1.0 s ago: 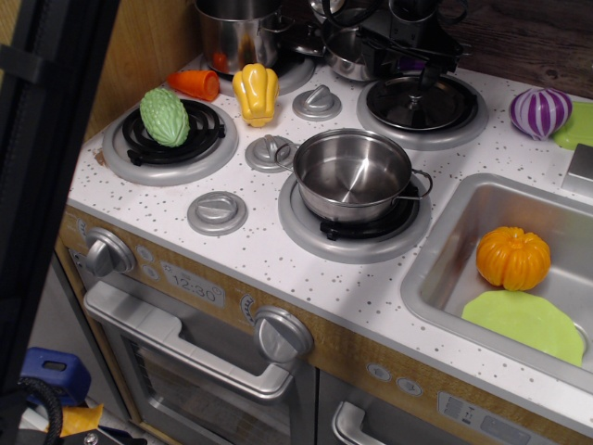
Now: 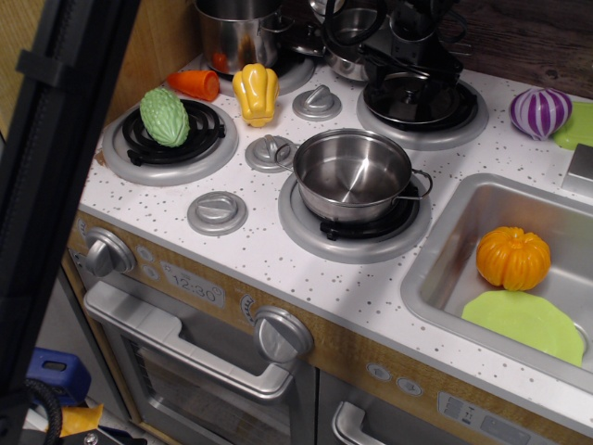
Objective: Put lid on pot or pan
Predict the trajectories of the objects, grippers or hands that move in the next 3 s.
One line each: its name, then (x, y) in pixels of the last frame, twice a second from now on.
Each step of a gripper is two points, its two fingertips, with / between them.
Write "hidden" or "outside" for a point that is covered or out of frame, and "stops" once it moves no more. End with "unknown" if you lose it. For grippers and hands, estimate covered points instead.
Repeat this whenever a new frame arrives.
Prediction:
round metal lid: (411, 98) (412, 99) (414, 101) (410, 91) (421, 68) (410, 87) (385, 106)
black robot gripper: (375, 88)/(424, 95) (389, 90)/(430, 95) (399, 91)/(425, 95) (397, 80)/(422, 86) (410, 57)/(433, 65) (398, 80)/(423, 86) (374, 97)/(399, 105)

